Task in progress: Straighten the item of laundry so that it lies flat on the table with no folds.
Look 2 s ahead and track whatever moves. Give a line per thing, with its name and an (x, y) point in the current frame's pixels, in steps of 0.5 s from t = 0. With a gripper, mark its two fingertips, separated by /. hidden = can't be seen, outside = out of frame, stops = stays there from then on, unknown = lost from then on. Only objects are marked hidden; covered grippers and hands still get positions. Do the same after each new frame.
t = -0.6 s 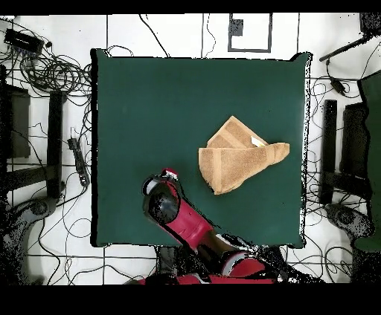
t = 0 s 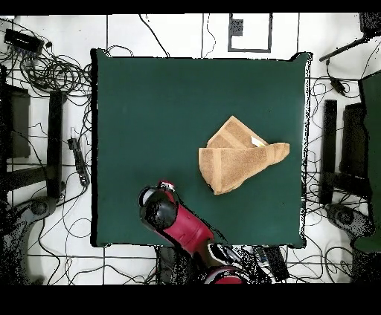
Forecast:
gripper: (167, 187)/(163, 197) (168, 187)/(164, 198) (171, 184)/(168, 194) (172, 181)/(169, 191) (176, 178)/(172, 188)

